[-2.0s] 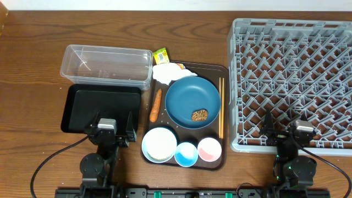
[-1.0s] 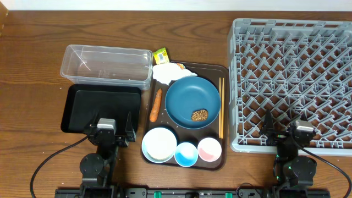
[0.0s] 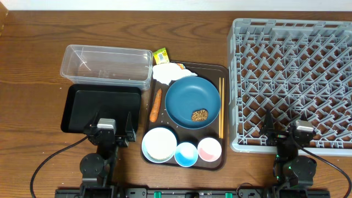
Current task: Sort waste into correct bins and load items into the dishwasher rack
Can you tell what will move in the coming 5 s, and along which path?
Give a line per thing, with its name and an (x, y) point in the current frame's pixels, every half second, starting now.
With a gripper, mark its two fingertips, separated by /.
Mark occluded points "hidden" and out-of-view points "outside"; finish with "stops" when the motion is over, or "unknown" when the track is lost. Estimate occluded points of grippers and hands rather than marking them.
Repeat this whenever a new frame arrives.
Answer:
robot's left gripper: (100, 112)/(129, 113) (100, 112)/(129, 113) (100, 112)/(129, 113) (100, 112)/(129, 113) (100, 112)/(129, 113) (103, 109)/(132, 112) (97, 93)/(129, 97) (112, 65)/(141, 68) (126, 88)/(152, 91) (164, 117)/(189, 129) (173, 136)/(191, 150)
robot's right gripper: (269, 110)/(300, 115) (269, 110)/(300, 115) (269, 110)/(300, 115) (269, 110)/(300, 115) (269, 110)/(300, 115) (271, 108)/(302, 111) (277, 101)/(310, 104) (271, 75)/(303, 80) (245, 71)/(270, 73) (245, 70)/(269, 73) (245, 72)/(270, 75)

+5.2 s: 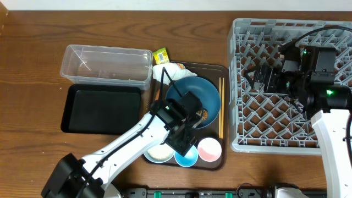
light blue cup: (186, 155) (185, 153) (181, 155) (178, 118) (167, 78) (177, 81) (182, 83) (202, 76) (230, 80) (259, 96) (287, 112)
robot's left gripper: (171, 138)/(186, 150) (174, 141)/(181, 146) (172, 149)/(172, 149) (166, 113)/(167, 113) (152, 79)/(153, 79) (162, 81)/(162, 81) (171, 86)/(171, 86) (168, 77)/(170, 80) (156, 72)/(158, 71) stops
robot's right gripper: (247, 73)/(271, 77) (248, 71)/(273, 76) (248, 71)/(273, 76) (248, 71)/(273, 75) (228, 74)/(239, 59) (199, 99)/(197, 73) (185, 99)/(186, 75) (193, 89)/(197, 76) (267, 73)/(280, 75) (307, 103)/(320, 114) (297, 113)/(313, 127)

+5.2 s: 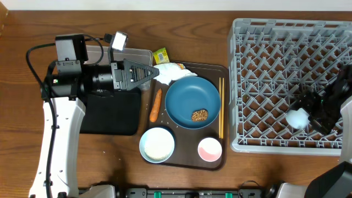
pink cup: (210, 149) (210, 149) (210, 149) (206, 148) (200, 132) (193, 106) (185, 80) (189, 80) (196, 77) (287, 67) hidden
robot's left gripper: (156, 72)/(158, 71) (168, 97)/(190, 104) (191, 126)/(207, 142) (201, 143)/(201, 143) (175, 89)/(175, 89) (162, 70)/(162, 70) (173, 77)/(173, 77) (178, 81)/(179, 81) (174, 76)/(177, 80) stops
robot's right gripper: (292, 108)/(311, 125) (290, 67)/(311, 81) (282, 63)/(303, 77) (283, 64)/(304, 78) (276, 65)/(298, 77) (214, 86)/(226, 64) (197, 105)/(200, 69) (195, 94)/(197, 75) (199, 92)/(204, 75) (285, 75)/(302, 79) (342, 104)/outside

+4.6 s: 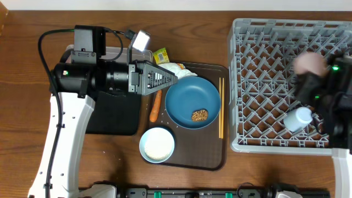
pink cup: (310, 65) hidden (331, 111) (331, 114) (330, 117) stops
dark blue plate: (193, 102) (193, 102) (193, 102) (193, 102) (193, 102) (193, 102) (193, 102) (193, 102) (193, 102) (194, 102) (174, 99)
brown food scrap: (200, 115) (200, 115) (200, 115) (200, 115) (200, 115) (200, 115) (200, 115) (200, 115) (200, 115) (200, 115) (180, 112)
robot's left gripper: (174, 76)/(177, 79) (173, 76)/(177, 79) (173, 75)/(177, 79) (173, 75)/(177, 79) (173, 75)/(177, 79) (171, 76)/(177, 79) (151, 92)/(170, 96) (150, 101)/(169, 105) (162, 103)/(173, 106) (167, 99)/(170, 101) (169, 103)/(170, 104)
robot's right gripper: (307, 81)/(324, 90) (343, 107)/outside (325, 108)/(334, 121) (326, 112)/(335, 125) (326, 112)/(337, 131) (321, 97)/(334, 118) (282, 61)/(301, 68) (263, 60)/(283, 66) stops

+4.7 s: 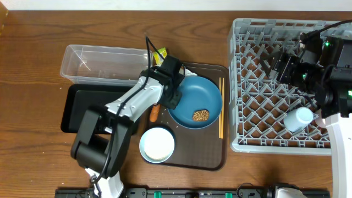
dark blue plate: (195, 102) (160, 97) (125, 91) (102, 89) (86, 88) (82, 87) (110, 82) (158, 75) (213, 60) (281, 32) (350, 15)
brown food scrap: (201, 115) (167, 110) (133, 104) hidden hidden hidden hidden hidden (127, 112) stops
robot's left gripper: (167, 100)/(170, 102) (167, 103)/(168, 103) (105, 96)/(106, 96) (72, 99)/(73, 98) (70, 90)/(70, 90) (67, 86)/(68, 86) (76, 84)/(77, 84) (137, 69)/(138, 69) (145, 72)/(170, 72) (144, 72)/(172, 72) (143, 74)/(172, 74)
robot's right gripper: (262, 60)/(281, 67) (262, 61)/(281, 68) (262, 59)/(282, 66) (262, 58)/(282, 65) (262, 58)/(282, 65) (262, 58)/(283, 65) (260, 60)/(278, 65) (210, 73)/(228, 63) (210, 70)/(210, 69) (325, 47)/(325, 47) outside

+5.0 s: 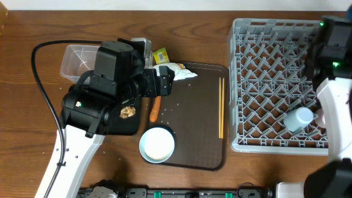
dark blue plate: (350, 15) (342, 37) (334, 58) (318, 72) (298, 81) stops
light blue bowl of rice: (157, 145) (157, 145) (157, 145) (157, 145) (157, 145) (157, 145) (157, 145) (158, 146) (162, 146) (164, 141) (164, 136)
robot's left gripper: (143, 74)/(172, 74) (143, 75)/(172, 75) (143, 77)/(171, 77) (141, 82)/(170, 84) (138, 94)/(166, 100) (154, 120)/(171, 129) (167, 139)/(179, 147) (170, 156)/(175, 159) (177, 152)/(181, 154) (177, 151)/(177, 151) (179, 144)/(179, 145)
robot's right gripper: outside outside (329, 61)/outside (301, 55)/(333, 61) (286, 47)/(318, 54) (273, 48)/(303, 54) (272, 50)/(301, 57) stops

